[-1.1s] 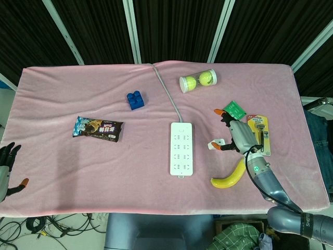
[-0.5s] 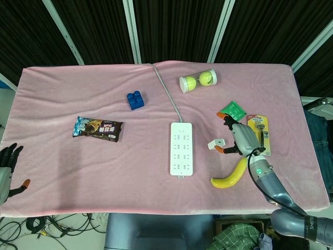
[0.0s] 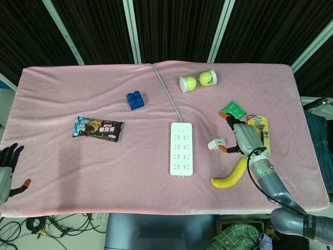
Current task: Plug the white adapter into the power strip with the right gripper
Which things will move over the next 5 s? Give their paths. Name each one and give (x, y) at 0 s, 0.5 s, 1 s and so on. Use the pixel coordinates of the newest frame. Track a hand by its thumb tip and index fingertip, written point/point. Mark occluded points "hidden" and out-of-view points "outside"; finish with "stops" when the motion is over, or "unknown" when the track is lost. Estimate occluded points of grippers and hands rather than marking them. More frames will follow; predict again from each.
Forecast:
white adapter: (216, 144) (216, 144) (216, 144) (216, 144) (216, 144) (216, 144) (213, 141) (209, 139) (199, 140) (194, 141) (191, 143)
right robot hand: (219, 146)/(220, 114) (222, 150)/(220, 124) (221, 151)/(218, 132) (216, 148)/(214, 136) (215, 148)/(213, 139) (214, 148)/(212, 139) (211, 145)/(209, 135) (206, 143)/(205, 133) (196, 144)/(195, 134) (191, 146)/(190, 136) (188, 147)/(187, 137)

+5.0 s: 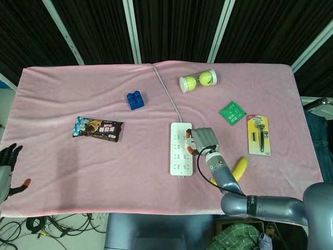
right robot hand: (188, 147)/(187, 137) (187, 147)/(186, 137) (188, 148)/(187, 138) (188, 149)/(187, 140) (187, 149)/(185, 140) (187, 151)/(185, 141) (188, 152)/(185, 142) (187, 152)/(185, 143) (187, 153)/(185, 143) (193, 159)/(185, 131) (238, 149)/(237, 115)

